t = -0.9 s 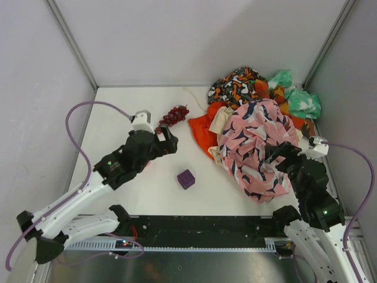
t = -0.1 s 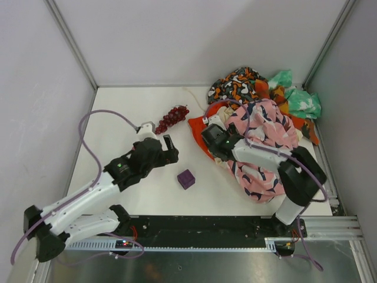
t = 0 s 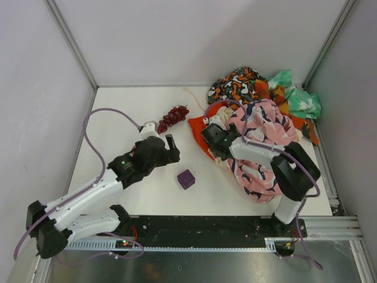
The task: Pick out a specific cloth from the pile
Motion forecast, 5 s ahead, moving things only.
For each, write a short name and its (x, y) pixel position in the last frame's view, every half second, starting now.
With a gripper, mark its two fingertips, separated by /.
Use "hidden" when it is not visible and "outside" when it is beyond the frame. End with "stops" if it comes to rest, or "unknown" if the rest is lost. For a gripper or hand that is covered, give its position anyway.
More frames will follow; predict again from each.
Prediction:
orange cloth: (213, 133) (215, 134) (220, 136) (226, 137) (230, 136) (217, 124) (170, 93) (162, 92) (165, 88) (188, 108) (205, 132)
pink patterned cloth: (262, 147) (272, 144) (279, 147) (283, 150) (284, 151) (285, 152) stops
cream cloth: (224, 136) (230, 139) (237, 136) (244, 135) (245, 135) (248, 135) (247, 137) (241, 142) stops
black and orange camouflage cloth: (238, 88) (237, 87) (239, 87) (243, 87) (245, 87) (247, 88) (244, 90) stops
left gripper: (169, 135)/(138, 143) (184, 121)/(179, 139) (205, 111)/(207, 129) (217, 108)/(220, 125) (218, 116)/(220, 123) (204, 88)/(204, 94) (159, 43)/(154, 63) (137, 27)/(139, 52) (151, 32)/(152, 53) (172, 53)/(171, 68) (200, 93)/(200, 101)
right gripper: (233, 125)/(224, 154) (263, 107)/(239, 130) (280, 108)/(258, 123) (280, 107)/(270, 123) (280, 107)/(272, 123) (281, 107)/(274, 124) (282, 106)/(274, 124) (268, 104)/(262, 126) (267, 107)/(262, 130) (272, 110)/(266, 133) (272, 111)/(266, 134)

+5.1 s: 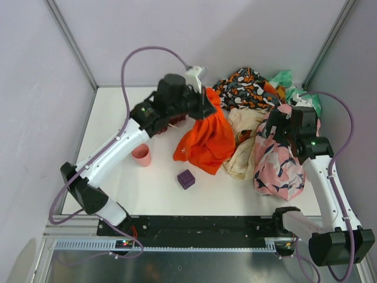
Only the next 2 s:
orange cloth: (208, 138) (206, 150) (203, 149) (202, 149) (200, 148)
left gripper: (210, 106)/(210, 113) (205, 131)/(203, 137) (181, 130)/(182, 143) (153, 129)/(159, 150) (129, 133)/(140, 160)
right gripper: (272, 112)/(265, 135) (272, 114)/(265, 137) (279, 116)/(269, 139) (288, 119)/(274, 141) (295, 124)/(278, 146)

